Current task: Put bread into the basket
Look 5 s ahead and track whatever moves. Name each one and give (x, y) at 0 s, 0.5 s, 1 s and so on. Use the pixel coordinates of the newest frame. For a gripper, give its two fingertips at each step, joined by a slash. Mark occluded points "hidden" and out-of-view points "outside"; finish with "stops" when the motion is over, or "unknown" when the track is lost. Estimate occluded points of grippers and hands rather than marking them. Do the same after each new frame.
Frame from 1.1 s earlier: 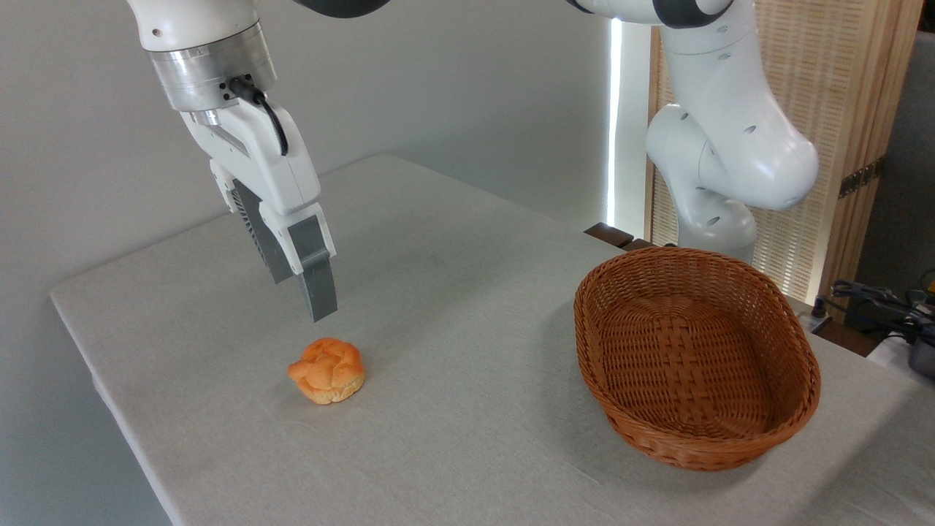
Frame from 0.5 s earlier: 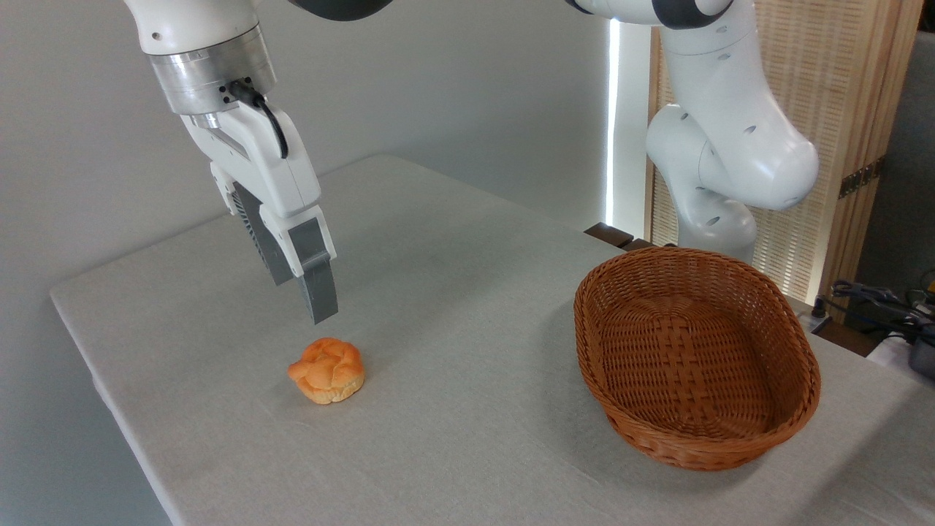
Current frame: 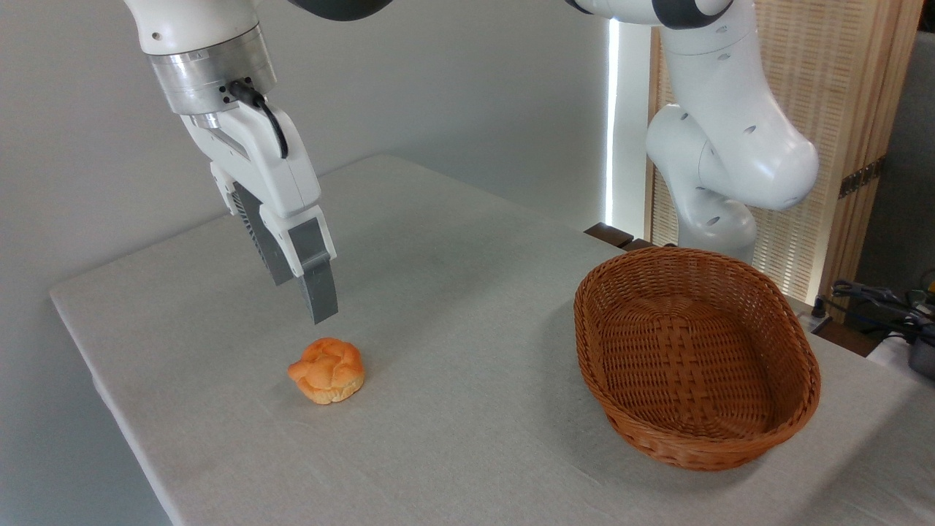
orange bread roll: (327, 371) (327, 371) (327, 371) (327, 371) (327, 371) (327, 370) (331, 357) (340, 325) (429, 277) (552, 277) (612, 299)
robot gripper: (327, 317)/(285, 279) (327, 319)/(285, 281) (327, 337)/(291, 298) (327, 355)/(297, 315) (328, 372)/(304, 332) (333, 383)/(314, 350) (340, 376)/(324, 348) (349, 339)/(332, 315) (440, 287)/(420, 267) (565, 285)/(542, 269) (623, 309)/(601, 291)

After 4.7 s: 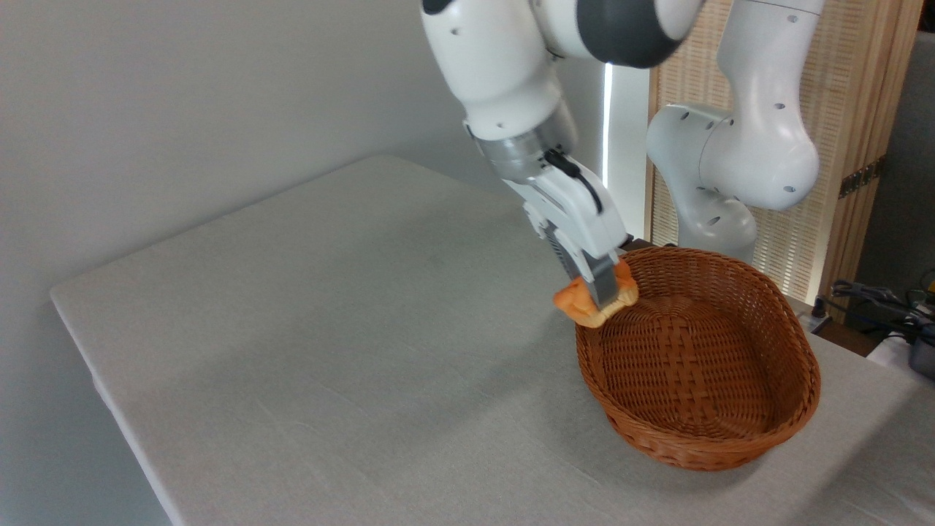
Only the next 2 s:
orange bread roll: (596, 294) (622, 302) (630, 324) (638, 345) (643, 358)
robot gripper: (609, 301)/(586, 285) (633, 314)/(611, 295) (573, 306)/(545, 283) (513, 297)/(480, 272) (478, 292)/(441, 264)

